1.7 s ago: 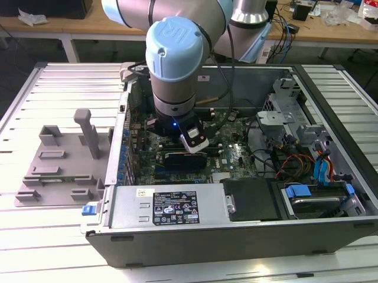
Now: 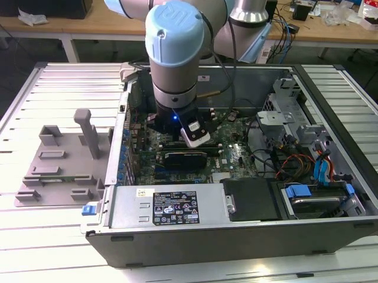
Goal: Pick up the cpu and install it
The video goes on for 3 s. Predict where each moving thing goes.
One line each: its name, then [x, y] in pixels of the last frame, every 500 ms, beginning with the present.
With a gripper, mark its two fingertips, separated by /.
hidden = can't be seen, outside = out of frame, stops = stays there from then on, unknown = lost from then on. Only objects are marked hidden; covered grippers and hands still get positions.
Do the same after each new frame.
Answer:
gripper: [177, 140]/[176, 140] [177, 137]/[176, 137] [177, 137]/[176, 137] [177, 133]/[176, 133] [177, 129]/[177, 129] [179, 129]/[179, 129] [188, 129]/[188, 129]

